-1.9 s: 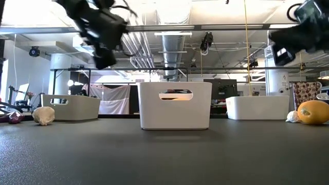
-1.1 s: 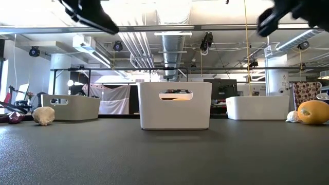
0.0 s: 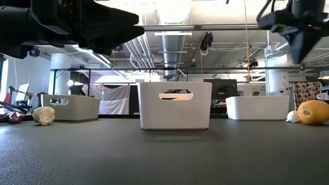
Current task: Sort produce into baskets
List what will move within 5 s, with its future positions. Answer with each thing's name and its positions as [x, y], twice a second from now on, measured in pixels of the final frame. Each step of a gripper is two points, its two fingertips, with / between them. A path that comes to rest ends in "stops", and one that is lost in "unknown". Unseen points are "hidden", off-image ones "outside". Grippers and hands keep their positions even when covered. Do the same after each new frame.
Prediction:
orange: [314, 112] [314, 112] [314, 112] [314, 112] [314, 112] [314, 112] [314, 112] [314, 112] [317, 110] [321, 110] [314, 108]
left gripper: [144, 31]/[139, 19] [145, 32]/[139, 20] [146, 34]/[141, 24] [147, 37]/[142, 27] stops
right gripper: [297, 63]/[299, 63] [309, 79]/[312, 78] [305, 89]/[309, 88] [307, 96]/[311, 94] [314, 91]/[319, 89] [305, 83]/[310, 82] [296, 87]/[307, 83] [301, 102]/[319, 90] [302, 115]/[321, 104] [309, 119]/[328, 106] [305, 116]/[323, 104]

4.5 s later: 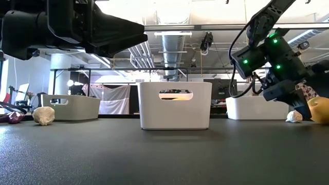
orange: [321, 110] [314, 108] [290, 96] [206, 68] [173, 89] [172, 91] [172, 93] [174, 95] stops
left gripper: [148, 38]/[144, 28] [148, 38]/[144, 28] [148, 38]/[144, 29] [143, 38]/[141, 31] [125, 35]/[127, 30] [125, 39]/[127, 34] [125, 42]/[126, 38] [125, 44]/[127, 39] [127, 43]/[129, 38] [131, 43]/[133, 39] [138, 49]/[140, 45]
right gripper: [309, 119]/[328, 106] [305, 116]/[323, 104] [282, 103]/[299, 92] [196, 68]/[215, 66] [162, 91]/[183, 90] [160, 91]/[183, 90] [171, 82]/[192, 80] [219, 71]/[235, 64] [283, 79]/[298, 71] [317, 98]/[327, 91] [328, 121]/[328, 113]

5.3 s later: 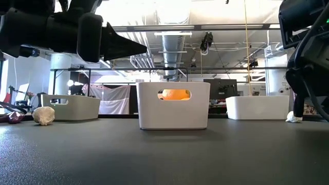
orange: [175, 96] [175, 96] [175, 96] [175, 96] [182, 96] stops
yellow lemon: hidden hidden [206, 43] [170, 68] [177, 95] hidden hidden hidden hidden hidden hidden
white plastic basket: [173, 105] [173, 105] [173, 105] [173, 105] [182, 105] [184, 105] stops
left gripper: [146, 52]/[147, 48] [146, 53]/[148, 49] [147, 53]/[148, 49] [143, 60]/[144, 57] [139, 65]/[141, 62] [141, 63]/[142, 60] [143, 59]/[144, 55] [147, 53]/[148, 49] [148, 55]/[149, 51] [151, 60]/[151, 56] [154, 65]/[155, 61]
right gripper: outside outside [203, 45]/[214, 41] [162, 71]/[178, 68] [169, 95]/[186, 93] [175, 75]/[189, 73] [194, 53]/[202, 51] [266, 72]/[269, 68] [327, 94]/[328, 88] [328, 122]/[328, 115] [328, 121]/[328, 114]

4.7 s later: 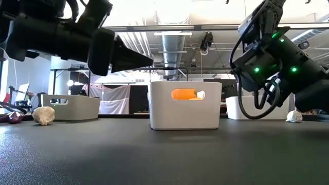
white garlic bulb: [294, 117] [294, 117] [294, 117] [294, 117] [294, 117] [291, 117] [288, 117] [271, 108] [254, 98] [238, 85] [245, 87]
left gripper: [152, 65]/[153, 61] [156, 66]/[157, 62] [156, 66]/[157, 62] [156, 66]/[157, 62] [156, 67]/[157, 63] [156, 68]/[157, 63] [156, 68]/[157, 64] [156, 70]/[157, 66] [155, 71]/[156, 67] [155, 76]/[156, 72] [154, 79]/[156, 75]
right gripper: [328, 126]/[328, 118] [328, 117]/[328, 110] [328, 126]/[328, 119] [322, 116]/[324, 110] [316, 107]/[320, 100] [300, 115]/[307, 107] [285, 123]/[294, 113] [269, 113]/[277, 105] [251, 102]/[259, 97] [235, 89]/[243, 85] [243, 90]/[250, 87]

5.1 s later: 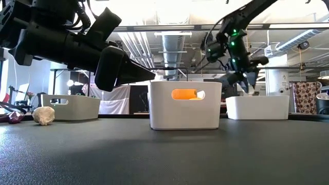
right gripper: [247, 93]/[254, 89] [245, 98]/[255, 95] [249, 99]/[261, 97] [278, 88]/[285, 84] [306, 76]/[310, 72] [328, 67]/[328, 62] outside outside outside outside [298, 87]/[302, 85]

